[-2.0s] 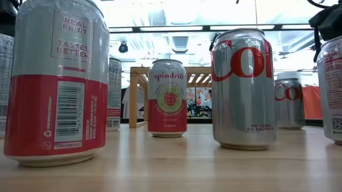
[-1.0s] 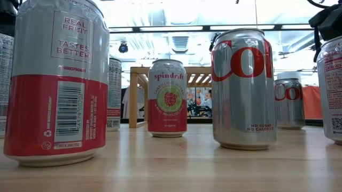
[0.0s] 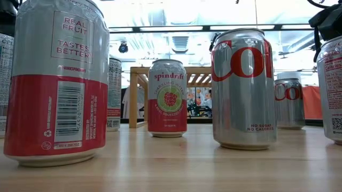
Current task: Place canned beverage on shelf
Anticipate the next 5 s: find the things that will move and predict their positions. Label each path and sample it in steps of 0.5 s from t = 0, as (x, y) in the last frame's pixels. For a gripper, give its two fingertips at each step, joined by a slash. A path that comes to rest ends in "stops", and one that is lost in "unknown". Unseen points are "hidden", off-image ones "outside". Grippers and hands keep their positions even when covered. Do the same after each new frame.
robot's left gripper: (95, 30)/(95, 30) (95, 30)/(95, 30) (95, 30)/(95, 30) (95, 30)/(95, 30) (95, 31)/(95, 31) (96, 28)/(96, 28) outside outside outside outside outside
robot's right gripper: outside outside (315, 60)/(290, 79) (282, 74)/(272, 90) (276, 48)/(276, 74) outside/(274, 11) outside outside outside outside/(238, 3) outside/(233, 10)

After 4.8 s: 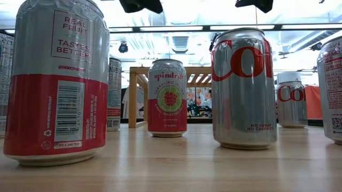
pink and white Spindrift can: (167, 98) (167, 98) (167, 98) (167, 98) (167, 98) (167, 98) (167, 98) (167, 98) (167, 98) (169, 98) (168, 55)
robot's left gripper: outside outside (171, 10)/outside (177, 12)/outside (169, 36)/(176, 19) (170, 35)/(173, 13) (169, 45)/(172, 26) (170, 50)/(175, 33) (171, 62)/(175, 47) (174, 63)/(180, 48) (178, 29)/(181, 11)
robot's right gripper: outside/(235, 6) outside/(227, 16) outside outside outside/(249, 1) outside/(248, 7) outside/(248, 10) outside/(248, 10) outside/(248, 13) outside/(248, 14) outside/(248, 10)

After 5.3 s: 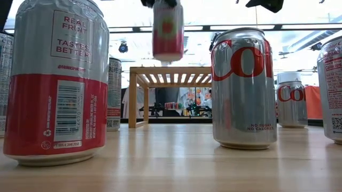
pink and white Spindrift can: (168, 29) (173, 19) (167, 32) (170, 47) (172, 47) stops
robot's left gripper: (175, 6)/outside (171, 9)/outside (166, 20)/(175, 11) (171, 35)/(179, 27) stops

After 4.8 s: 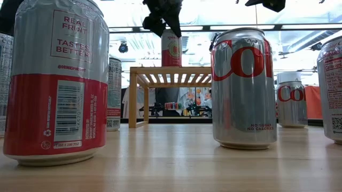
robot's left gripper: (171, 36)/(180, 29) (171, 36)/(180, 29) (168, 34)/(179, 27) (160, 8)/outside (144, 7)/outside (145, 20)/(148, 17) (152, 35)/(152, 34) (159, 32)/(159, 32) (163, 38)/(163, 38) (161, 40)/(161, 40) (159, 40)/(159, 40)
robot's right gripper: outside/(246, 4) outside/(245, 5) outside/(245, 5) outside/(231, 8) (203, 4)/(208, 13) (193, 21)/(200, 25) (188, 37)/(195, 42) (190, 46)/(190, 46) (185, 41)/(185, 41) (181, 39)/(181, 39) (185, 43)/(185, 43)

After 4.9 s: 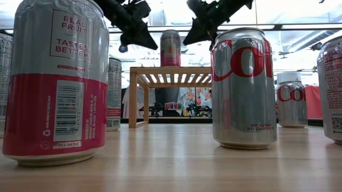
robot's left gripper: (159, 41)/(159, 41) (159, 40)/(159, 40) (165, 36)/(165, 36) (171, 42)/(171, 42) (172, 45)/(172, 45) (173, 47)/(173, 47) (173, 47)/(173, 47) (173, 46)/(173, 46) (171, 44)/(171, 44) (163, 20)/(163, 20) outside
robot's right gripper: (185, 43)/(185, 43) (185, 42)/(185, 42) (191, 29)/(191, 29) (192, 30)/(192, 30) (192, 31)/(193, 31) (192, 31)/(192, 31) (192, 31)/(192, 31) (192, 31)/(192, 31) (192, 31)/(192, 31) (190, 19)/(190, 19) outside

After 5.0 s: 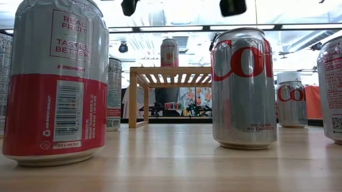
robot's left gripper: outside outside outside outside outside outside outside outside (111, 13)/(111, 12) (108, 33)/(122, 23) (109, 44)/(125, 36)
robot's right gripper: outside outside (272, 21)/(272, 21) (271, 21)/(271, 21) (262, 13)/(262, 15) (254, 6)/(254, 9) (245, 22)/(245, 24) (246, 20)/(247, 22) stops

